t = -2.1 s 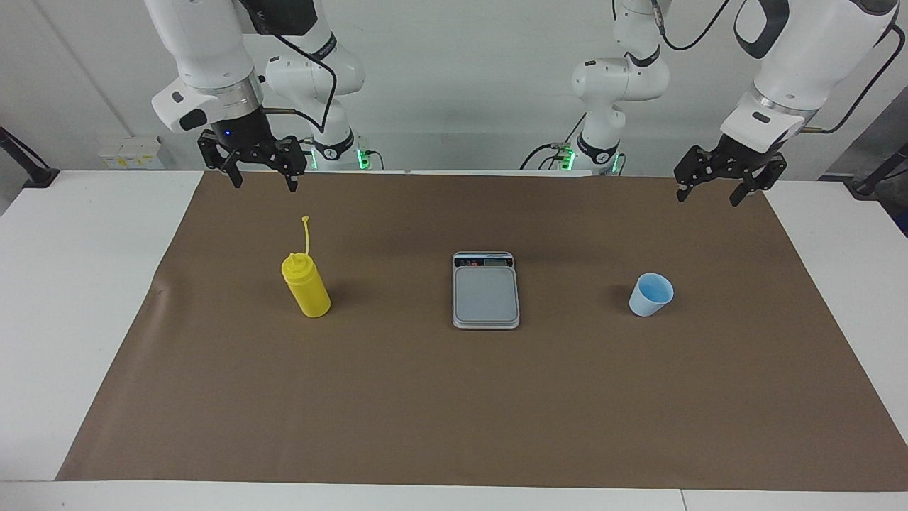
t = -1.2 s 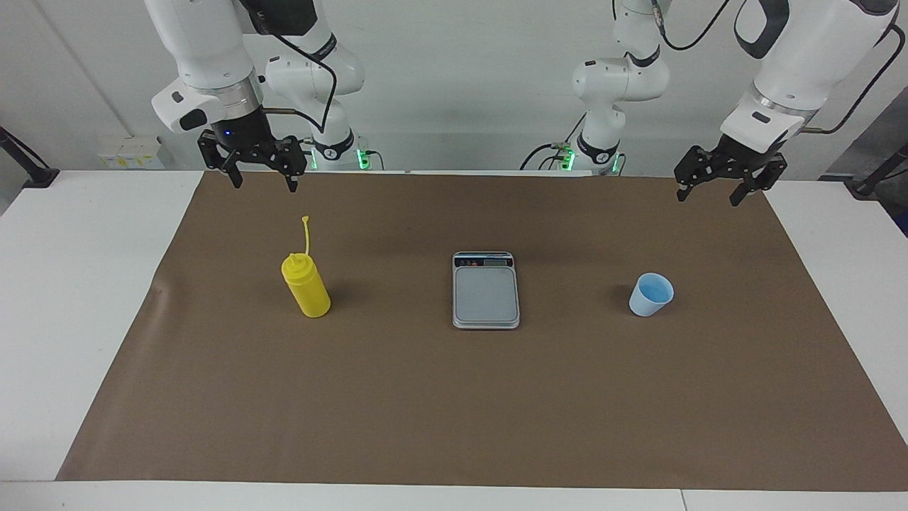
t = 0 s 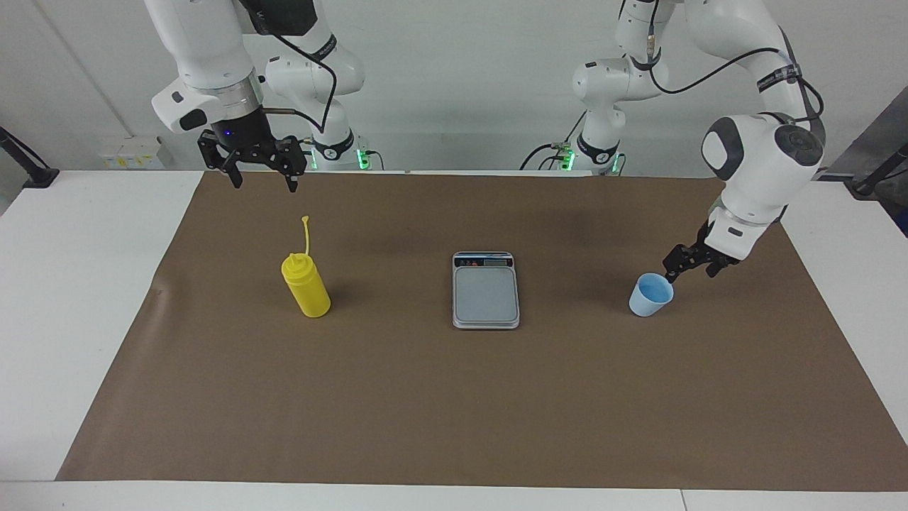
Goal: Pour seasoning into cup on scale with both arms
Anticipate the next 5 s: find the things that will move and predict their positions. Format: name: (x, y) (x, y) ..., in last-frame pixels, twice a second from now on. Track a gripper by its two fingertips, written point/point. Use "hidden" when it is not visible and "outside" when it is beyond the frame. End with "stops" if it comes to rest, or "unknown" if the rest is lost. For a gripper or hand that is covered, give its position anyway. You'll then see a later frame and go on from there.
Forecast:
light blue cup: (651, 294) (651, 294) (651, 294) (651, 294) (658, 291) (552, 270) (507, 271) (489, 277) stops
robot's left gripper: (672, 280)/(709, 274) (658, 290)/(693, 282) (652, 295)/(682, 287) (664, 294)/(666, 294) (677, 280)/(678, 280) (566, 272)/(568, 272) (512, 273)/(513, 273) (497, 280)/(498, 280) (498, 284)/(500, 284) (499, 286)/(502, 285) (507, 289)/(541, 284)

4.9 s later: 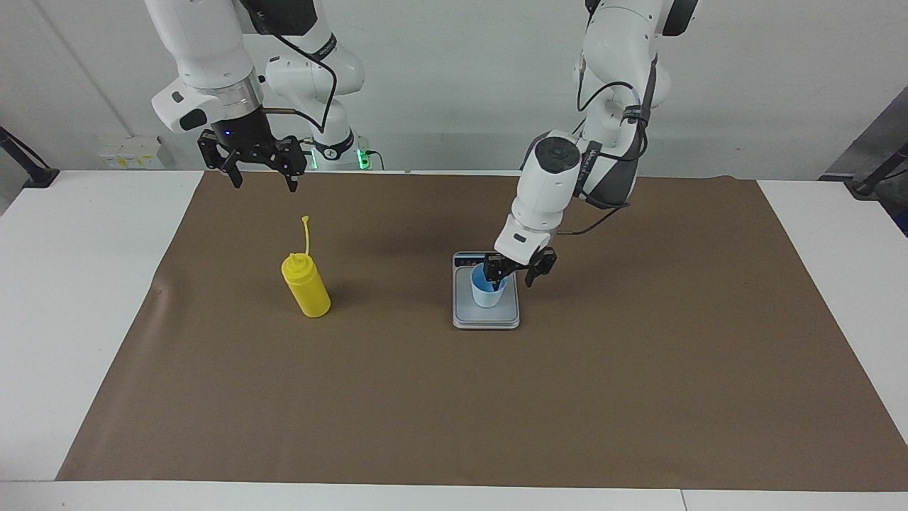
robot's left gripper: (498, 288)/(528, 285) (587, 264)/(631, 261) (660, 227)/(707, 230) (672, 200)/(722, 203) (679, 198)/(729, 201) (679, 197)/(728, 200) (679, 197)/(728, 200) (679, 197)/(728, 200) (678, 197)/(727, 199) (685, 197)/(734, 199) (687, 197)/(736, 199)
robot's right gripper: (240, 184)/(291, 188) (240, 184)/(291, 188) (240, 184)/(291, 188) (243, 179)/(293, 183) (234, 172)/(283, 178) (242, 185)/(275, 199) (246, 221)/(265, 244) (259, 264)/(267, 296) (279, 277)/(285, 310) (307, 270)/(313, 303) (309, 273)/(312, 295)

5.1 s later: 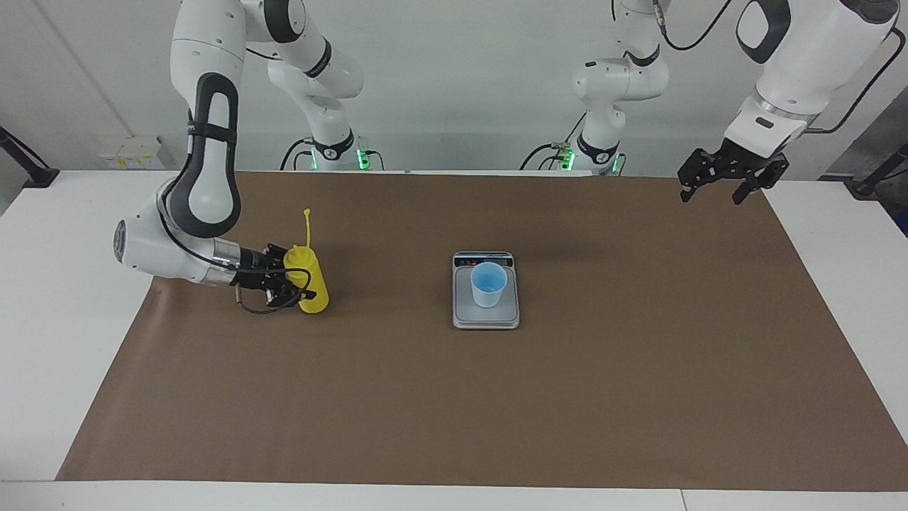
yellow squeeze bottle: (306, 278) (306, 277) (370, 281) (403, 297) (409, 307) (412, 320) (418, 326) (423, 321) (427, 317) (426, 317) (415, 322)
robot's right gripper: (308, 272)/(311, 295) (342, 272)/(342, 297) (381, 280)/(383, 304) (399, 295)/(406, 316) (402, 312)/(410, 332) (407, 323)/(419, 343) (409, 321)/(423, 341) (414, 316)/(431, 335) stops

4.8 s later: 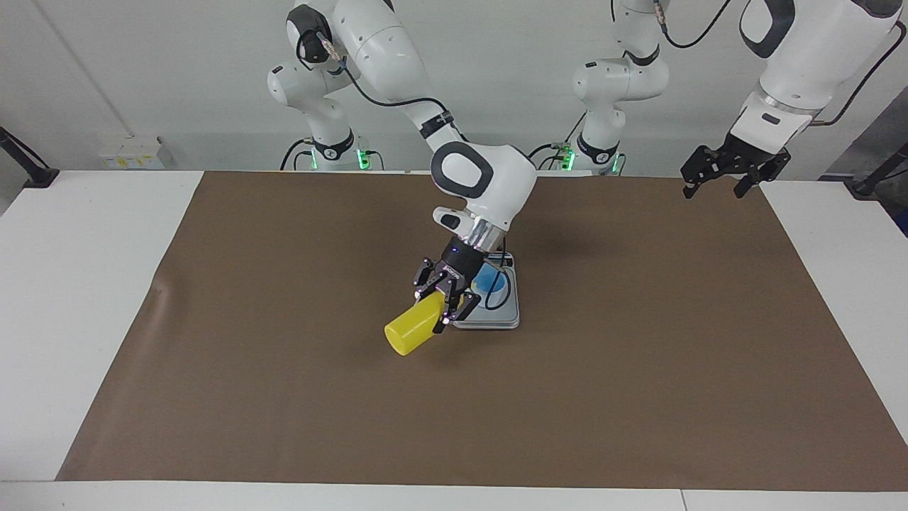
yellow squeeze bottle: (426, 318) (402, 327) (375, 319) (353, 308) (313, 286) (297, 269) (289, 264) (295, 274) (312, 274) stops
robot's right gripper: (415, 313)/(434, 332) (400, 319)/(417, 339) (364, 315)/(370, 336) (339, 299)/(334, 323) (310, 278)/(302, 305) (303, 262)/(294, 290) (295, 260)/(281, 287) (308, 268)/(294, 293) (324, 269)/(312, 292) stops

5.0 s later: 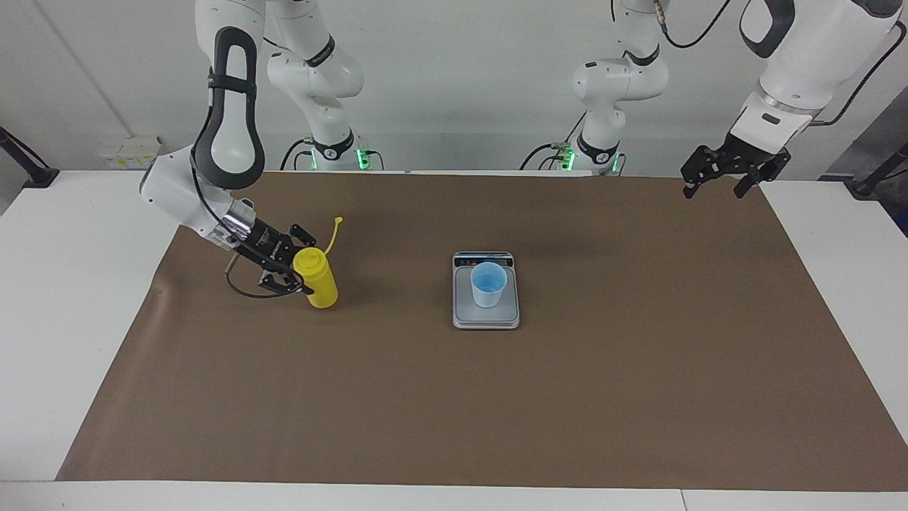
robot's right gripper: (325, 267)/(313, 292) (315, 255)/(299, 289) (287, 243)/(279, 275) (292, 223)/(310, 246) (254, 215)/(296, 222) (246, 210)/(292, 217) (259, 206)/(306, 212) (268, 202)/(316, 207) stops

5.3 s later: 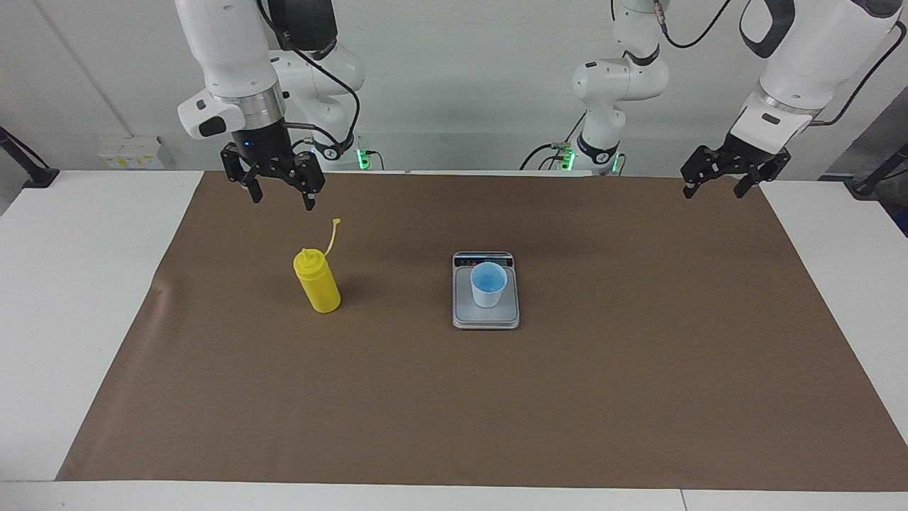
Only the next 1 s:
robot's right gripper: (262, 200)/(310, 207) (230, 189)/(278, 198) (227, 188)/(276, 196)

